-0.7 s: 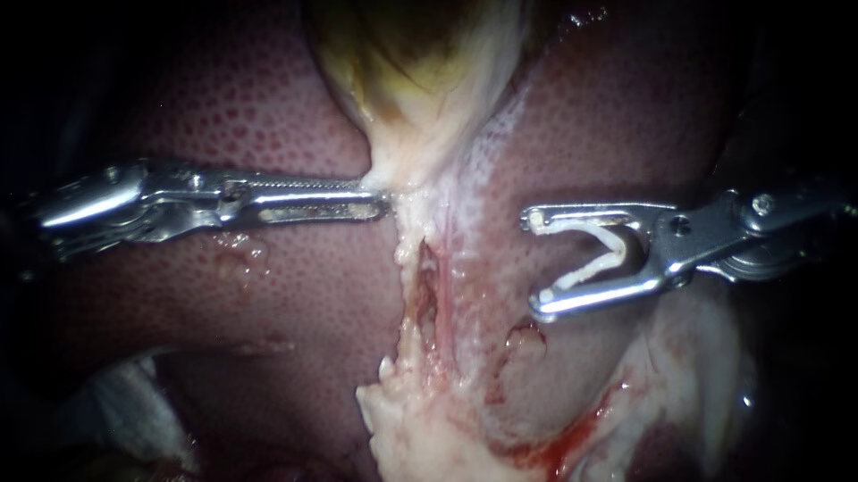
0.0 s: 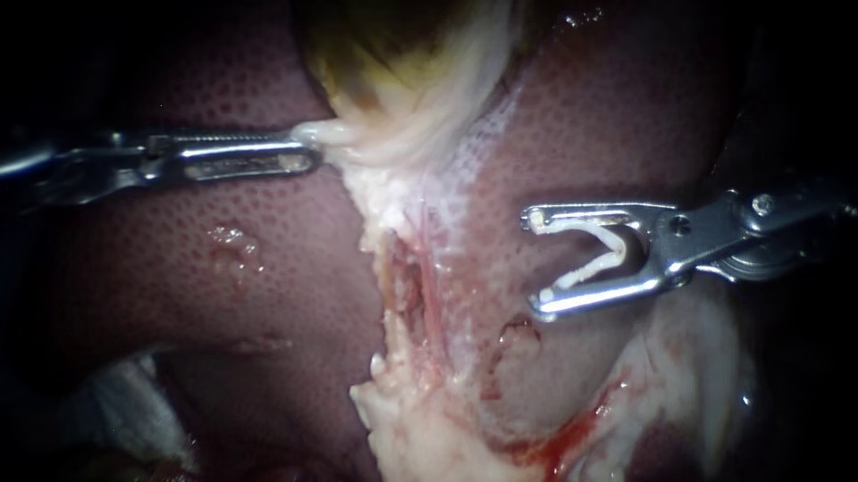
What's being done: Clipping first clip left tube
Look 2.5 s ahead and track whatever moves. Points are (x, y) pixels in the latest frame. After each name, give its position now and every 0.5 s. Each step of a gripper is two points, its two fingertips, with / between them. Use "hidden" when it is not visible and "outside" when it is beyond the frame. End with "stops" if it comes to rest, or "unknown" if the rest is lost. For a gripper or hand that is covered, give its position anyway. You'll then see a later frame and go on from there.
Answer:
white surgical clip: (583, 253) (574, 256) (492, 293) (425, 321) (387, 335) (371, 347)
pale cystic duct: (390, 289) (367, 285) (367, 286) (365, 289) stops
left gripper: (320, 157)/(315, 134) (292, 147)/(286, 125) (289, 154)/(282, 130) (289, 161)/(281, 135) stops
right gripper: (524, 217)/(532, 311) (516, 218)/(524, 312) (442, 262)/(447, 342) (387, 295)/(384, 362) (352, 311)/(349, 376) (330, 323)/(335, 390)

